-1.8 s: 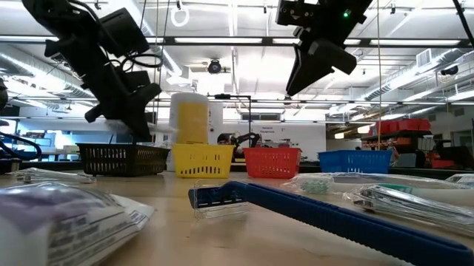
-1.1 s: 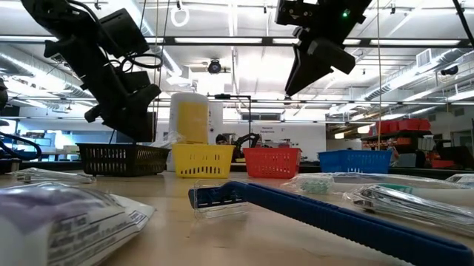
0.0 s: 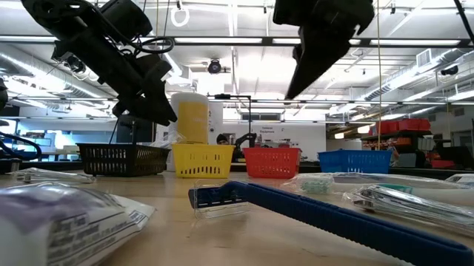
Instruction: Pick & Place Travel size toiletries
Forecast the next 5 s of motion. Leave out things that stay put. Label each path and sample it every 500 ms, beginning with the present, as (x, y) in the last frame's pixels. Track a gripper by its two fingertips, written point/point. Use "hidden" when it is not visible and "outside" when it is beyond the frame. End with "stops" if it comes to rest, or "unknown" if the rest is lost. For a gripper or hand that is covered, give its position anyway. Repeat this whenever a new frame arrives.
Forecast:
blue disposable razor: (330, 219) (330, 219) (330, 219) (330, 219) (330, 219) (330, 219) (327, 217) (309, 207) (281, 196) (253, 183) (225, 168)
robot's left gripper: (169, 123)/(176, 120) (190, 99)/(194, 95) (203, 75)/(202, 66) (197, 21)/(188, 5) (206, 5)/outside (295, 35)/(286, 1) (304, 147)/(295, 143) (261, 209)/(243, 222) (268, 205)/(266, 208) (263, 161)/(266, 162) (229, 123)/(233, 124)
robot's right gripper: (295, 94)/(292, 98) (342, 128)/(339, 133) (331, 128)/(327, 133) (300, 108)/(295, 113) (283, 99)/(282, 106) (389, 94)/(371, 111) (448, 97)/(416, 120) (452, 116)/(420, 136) (449, 116)/(418, 136) (427, 117)/(401, 134) (415, 118)/(392, 133)

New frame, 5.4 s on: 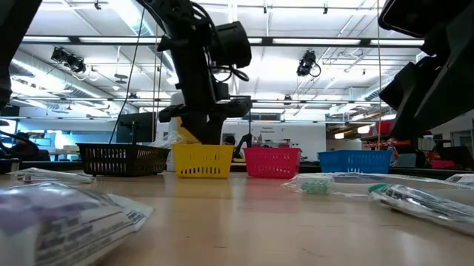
blue disposable razor: (203, 157) (202, 168) stops
clear cotton swab packet: (52, 176) (52, 176) (52, 176) (52, 176) (52, 176) (53, 177) (131, 132) (208, 88) (254, 61) stops
robot's left gripper: (211, 150)/(217, 150) (217, 134)/(224, 134) (190, 77)/(195, 74) (97, 108)/(90, 108) (46, 163)/(25, 172) (53, 183)/(35, 188) (122, 166)/(118, 168) (247, 80)/(247, 78) (249, 78)/(250, 77) stops
robot's right gripper: (422, 123)/(397, 137) (424, 128)/(399, 140) (417, 127)/(394, 139) (350, 128)/(339, 136) (308, 129)/(300, 134) (291, 112)/(286, 120) (277, 101)/(274, 106) (263, 97)/(263, 102) (249, 64)/(251, 70) (247, 56)/(248, 60) (248, 58)/(249, 61)

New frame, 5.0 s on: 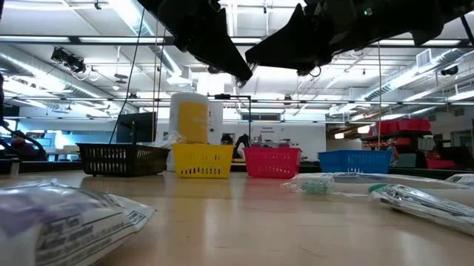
clear cotton swab packet: (255, 61) (285, 99) (281, 123) (272, 144) (274, 159) (274, 165) stops
robot's right gripper: (248, 58)/(249, 61) (284, 125)/(284, 124) (263, 109)/(266, 108) (263, 144)/(266, 144) (268, 152)/(274, 152) (280, 108)/(283, 112) (432, 130)/(432, 133) outside outside outside outside

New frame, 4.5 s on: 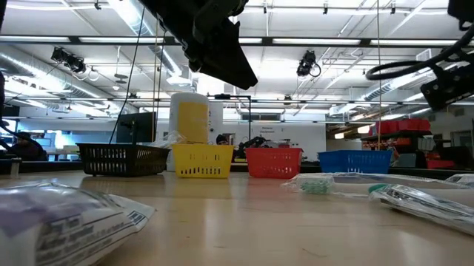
small white toiletry packet: hidden hidden (447, 169) (419, 160) (373, 144) hidden hidden hidden hidden hidden hidden
wrapped green and white toothbrush: (385, 188) (385, 188) (385, 188) (385, 188) (385, 188) (385, 188) (385, 188) (385, 188) (385, 188) (385, 188) (360, 188)
robot's left gripper: (249, 86)/(256, 83) (249, 86)/(255, 83) (249, 86)/(255, 83) (249, 86)/(255, 83) (249, 86)/(255, 83) (249, 86)/(255, 83) (249, 86)/(255, 83) (249, 87)/(256, 81) (290, 76)/(296, 64) (301, 109)/(308, 102) (302, 108)/(309, 101)
robot's right gripper: outside outside outside (373, 141)/(378, 140) (344, 123)/(350, 121) (328, 140)/(335, 138) (313, 137)/(322, 137) (297, 107)/(300, 114) (380, 82)/(369, 99) (407, 171)/(392, 174) (361, 198)/(358, 196)

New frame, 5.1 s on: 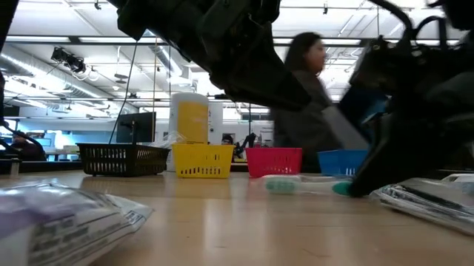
wrapped green and white toothbrush: (354, 188) (280, 141) (280, 145) (270, 146) (216, 124) (159, 90) (145, 128) (147, 144) stops
robot's left gripper: (302, 108)/(309, 102) (286, 134)/(289, 127) (267, 150)/(268, 150) (260, 155)/(260, 155) (219, 123)/(220, 124) (148, 84)/(149, 84) (149, 135)/(150, 136) (140, 145)/(147, 146) (137, 122)/(145, 121) (176, 66)/(178, 53) (164, 34)/(151, 0)
robot's right gripper: (352, 196)/(351, 195) (283, 146)/(283, 145) (280, 148)/(280, 148) (279, 145)/(279, 144) (329, 113)/(327, 114) (334, 120)/(332, 121) (315, 105)/(314, 108) (309, 113)/(309, 118) (363, 150)/(366, 150) (395, 150)/(397, 152) (383, 141)/(384, 143)

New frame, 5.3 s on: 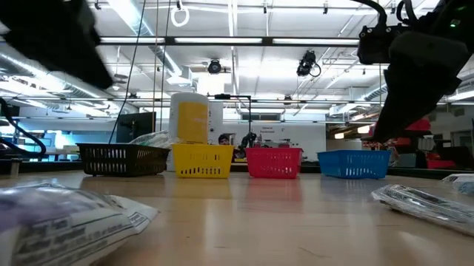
clear cotton swab packet: hidden hidden hidden hidden (271, 115) (267, 123) (270, 142) (270, 161) (271, 168) stops
robot's left gripper: (104, 83)/(84, 57) outside (25, 219)/(16, 223) (193, 158)/(197, 159) (272, 113)/(276, 113) (267, 122)/(270, 121) (274, 134)/(278, 133) (272, 142)/(281, 140) (269, 90)/(277, 84) (241, 89)/(251, 84) (236, 95)/(246, 88)
robot's right gripper: (377, 139)/(380, 141) (375, 138)/(377, 139) (369, 134)/(371, 136) (374, 137)/(375, 139) (366, 131)/(369, 135) (360, 125)/(362, 131) (357, 123)/(359, 129) (363, 122)/(362, 129) (429, 130)/(427, 139) outside outside

